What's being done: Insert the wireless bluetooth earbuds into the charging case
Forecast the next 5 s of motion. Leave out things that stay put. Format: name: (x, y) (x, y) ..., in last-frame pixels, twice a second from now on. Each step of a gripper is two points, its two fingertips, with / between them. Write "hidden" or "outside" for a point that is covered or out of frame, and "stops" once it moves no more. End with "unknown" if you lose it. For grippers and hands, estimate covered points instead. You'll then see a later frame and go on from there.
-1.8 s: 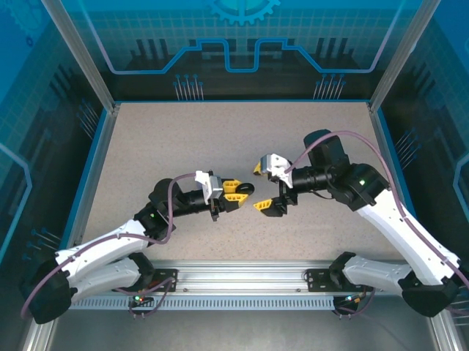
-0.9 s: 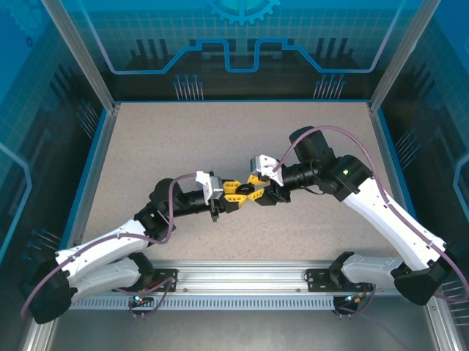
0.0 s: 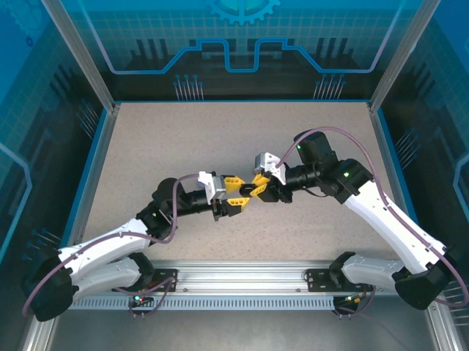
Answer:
black round charging case: (248, 190) (260, 191) (265, 202) stops
pink round charging case: hidden (259, 170) (259, 170) (259, 170) (259, 170) hidden hidden hidden hidden (257, 181) (253, 182)
robot's left gripper: (246, 185)/(249, 199) (226, 180)/(236, 200) (214, 175)/(227, 192) (214, 174)/(228, 191) (214, 174)/(228, 191) (213, 174)/(227, 191) (212, 174)/(227, 191) (212, 174)/(227, 191) (210, 173)/(225, 189) (206, 163)/(218, 167) (229, 172)/(237, 173)
robot's right gripper: (253, 193)/(253, 187) (264, 187)/(267, 184) (266, 205)/(269, 203) (266, 206)/(273, 200) (263, 177)/(275, 164) (255, 174)/(267, 159) (254, 178)/(265, 166) (256, 175)/(264, 166) (259, 176)/(266, 168) (260, 181)/(266, 170) (249, 189)/(253, 176)

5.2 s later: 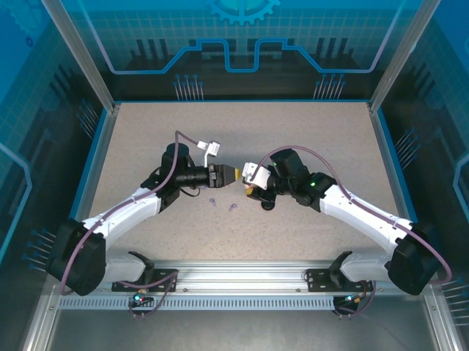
pink round charging case: (250, 183) hidden hidden hidden (247, 175) (241, 177) (241, 179) (244, 181) (244, 180) (242, 179) (233, 181)
robot's left gripper: (235, 174)/(241, 175) (242, 183)/(248, 183) (245, 184)/(250, 184) (247, 183)/(249, 183) (246, 179)/(248, 180) (237, 177)/(239, 181) (243, 182)/(244, 187) (245, 181)/(246, 187) (245, 181)/(246, 187) (245, 181)/(246, 187) (233, 183)/(235, 189)
robot's right gripper: (248, 189)/(252, 176) (246, 186)/(250, 173) (244, 188)/(248, 174) (244, 187)/(248, 172) (248, 184)/(258, 160) (258, 179)/(273, 153) (249, 183)/(260, 157) (246, 181)/(258, 156) (246, 173)/(259, 149) (248, 168)/(262, 144) (259, 157)/(279, 145)

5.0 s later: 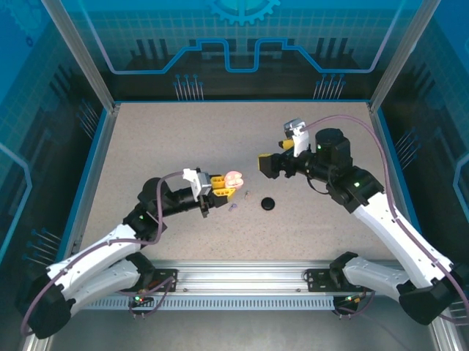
pink round charging case: (233, 181) (224, 180) stops
robot's left gripper: (233, 183)/(235, 189) (224, 183)/(226, 188) stops
robot's right gripper: (259, 157)/(279, 144) (252, 175)/(268, 174) (240, 189)/(253, 188) (242, 193)/(252, 192) (240, 194)/(250, 193) (241, 195)/(249, 194) (242, 196)/(251, 194) (245, 197)/(254, 195) (241, 192)/(250, 189) (243, 195)/(251, 193) (245, 195)/(250, 193)

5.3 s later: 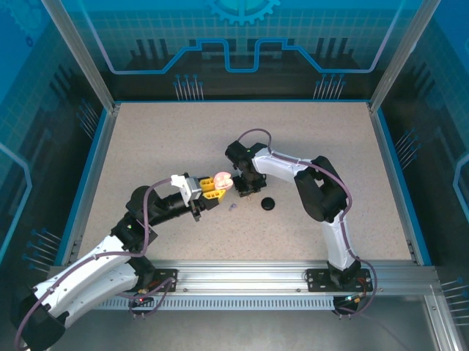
pink round charging case: (223, 181) (224, 180) (230, 177) (237, 175) (241, 172) (241, 172) (241, 172) (241, 171) (236, 170) (224, 168) (212, 166)
pink earbud: (249, 197) hidden hidden hidden hidden hidden hidden hidden hidden hidden (215, 168)
robot's left gripper: (223, 184)/(225, 190) (223, 184)/(225, 189) (229, 178)/(232, 183) (238, 177)/(241, 181) (241, 175)/(244, 179) (241, 175)/(244, 179) (241, 174)/(244, 178) (240, 174)/(243, 178) (239, 173)/(242, 177) (227, 170)/(230, 175) (214, 170)/(218, 174)
robot's right gripper: (245, 195)/(249, 193) (251, 179)/(255, 178) (260, 162)/(265, 163) (257, 159)/(261, 160) (249, 161)/(253, 161) (247, 162)/(251, 162) (245, 163)/(249, 163) (243, 166)/(250, 166) (251, 163)/(268, 162) (270, 161)/(290, 161) (252, 176)/(271, 176)

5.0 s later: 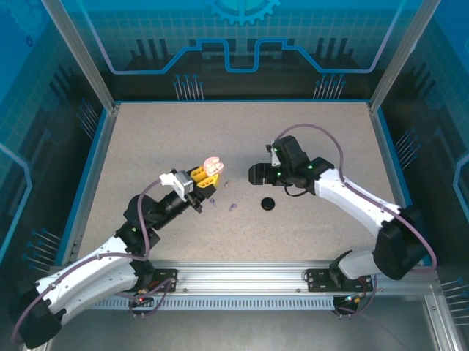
robot's right gripper: (252, 176)/(271, 176) (225, 178)/(243, 176) (218, 182)/(232, 179) (215, 180)/(228, 176) (216, 182)/(227, 179) (220, 188)/(230, 185) (220, 196)/(230, 193) (219, 184)/(228, 181) (222, 188)/(230, 185) stops

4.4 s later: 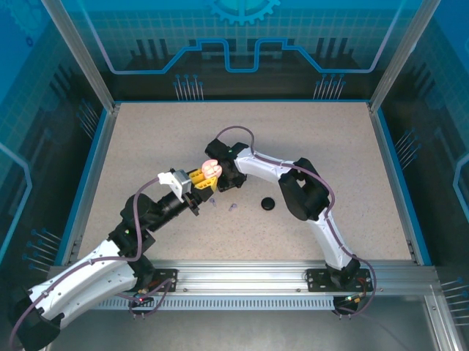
robot's right gripper: (224, 189)/(230, 186) (225, 188)/(231, 186) (224, 187)/(231, 185) (223, 184)/(229, 182) (226, 187)/(234, 184) (228, 190)/(236, 187) (225, 186)/(233, 183) (228, 190)/(235, 187) (228, 190)/(234, 187) (232, 189)/(237, 187) (248, 164)/(253, 162)

